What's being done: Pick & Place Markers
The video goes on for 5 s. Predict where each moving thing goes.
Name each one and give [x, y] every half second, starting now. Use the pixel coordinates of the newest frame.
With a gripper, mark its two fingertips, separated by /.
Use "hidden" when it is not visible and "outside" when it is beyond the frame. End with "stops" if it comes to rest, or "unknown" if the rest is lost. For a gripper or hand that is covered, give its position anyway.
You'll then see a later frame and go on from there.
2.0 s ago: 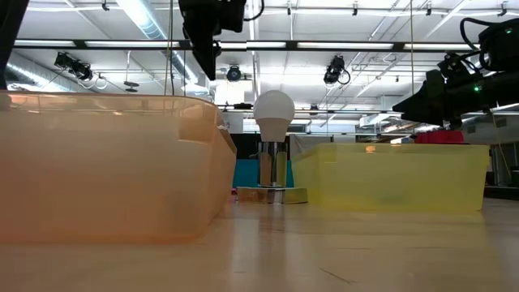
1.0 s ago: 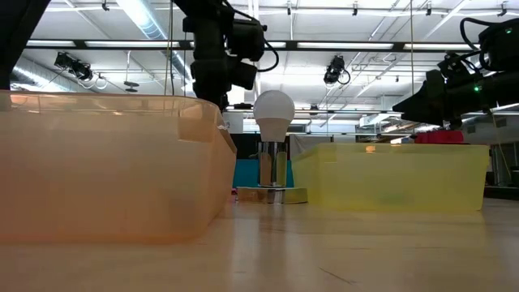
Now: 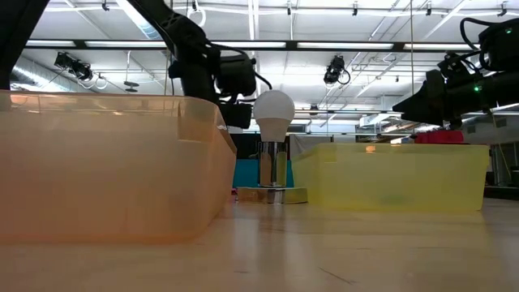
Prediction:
pink marker: [217, 192] [217, 192] [217, 192] [217, 192] [232, 162] [226, 124] [221, 109] [219, 99] [232, 100] [247, 110] [250, 125]
robot's left gripper: [218, 179]/[217, 178] [219, 190]/[218, 192] [221, 193]/[220, 194] [220, 192]/[219, 192] [209, 162]/[209, 162] [199, 126]/[199, 126] [187, 95]/[186, 94] [191, 96]/[190, 95] [223, 100]/[222, 100] [250, 111]/[250, 110] [250, 123]/[250, 123]

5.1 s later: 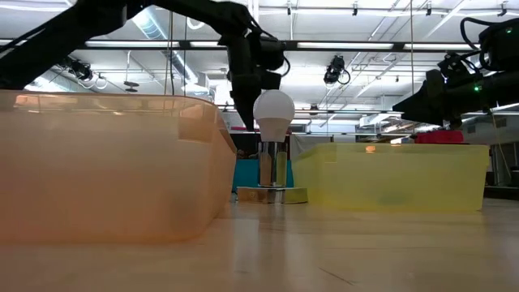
robot's left gripper: [249, 129]/[249, 129] [253, 155]/[253, 155] [249, 172]/[249, 172] [244, 172]/[245, 171] [244, 167]/[247, 168] [242, 146]/[251, 144] [212, 104]/[230, 103] [161, 74]/[183, 74] [108, 61]/[140, 59] [71, 45]/[113, 43] [26, 31]/[85, 40]

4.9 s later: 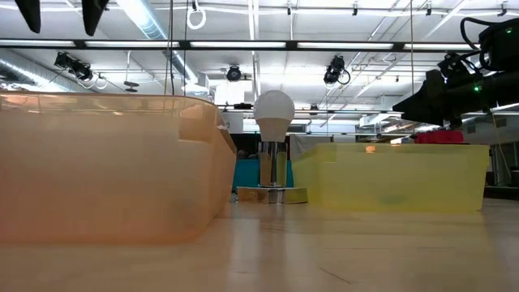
robot's left gripper: [35, 32]/[90, 37] [0, 27]/[72, 45] outside outside outside outside outside outside outside outside [75, 71]/[80, 70]

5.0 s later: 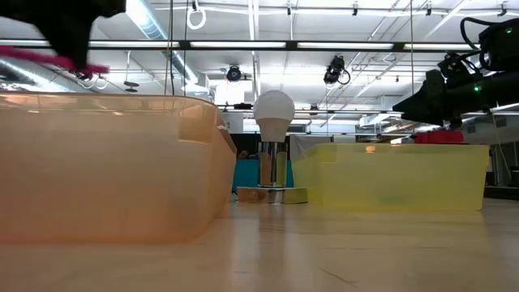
pink marker: [47, 59] [55, 48] [63, 36] [82, 31] [142, 52] [202, 74] [215, 100] [227, 125] [240, 151] [240, 153] hidden
pink marker: [47, 59] [55, 48] [63, 36] [82, 31] [142, 52] [202, 74] [215, 100] [227, 125] [240, 151] [240, 153] hidden
robot's left gripper: [75, 71]/[80, 70] [124, 39]/[126, 36] [108, 30]/[106, 25] [106, 34]/[102, 29] [171, 41]/[169, 38] [214, 76]/[213, 74] [236, 111]/[236, 110] [252, 137]/[252, 136] [256, 149]/[256, 148] [254, 161]/[254, 160] [250, 171]/[250, 170]

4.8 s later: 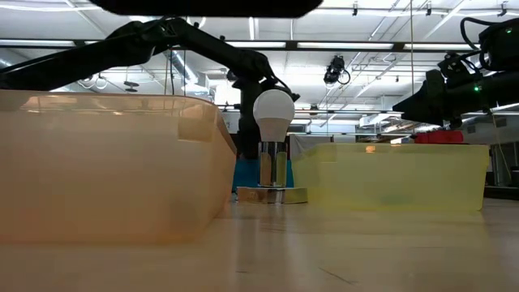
robot's left gripper: [251, 170]/[251, 170] [251, 171]/[251, 170] [252, 172]/[254, 170] [250, 149]/[252, 144] [256, 115]/[255, 106] [253, 90]/[242, 75] [221, 99]/[197, 90] [198, 109]/[171, 102] [197, 110]/[174, 103] [200, 120]/[183, 117] [197, 130]/[182, 127]

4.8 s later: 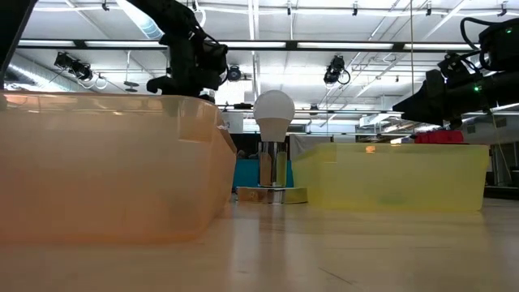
robot's left gripper: [196, 130]/[180, 127] [200, 137]/[185, 134] [193, 160]/[177, 158] [192, 175]/[175, 174] [182, 189]/[166, 188] [176, 188]/[170, 188] [172, 180]/[168, 180] [157, 154]/[153, 153] [143, 125]/[138, 123] [137, 112]/[134, 109] [120, 104]/[121, 100]

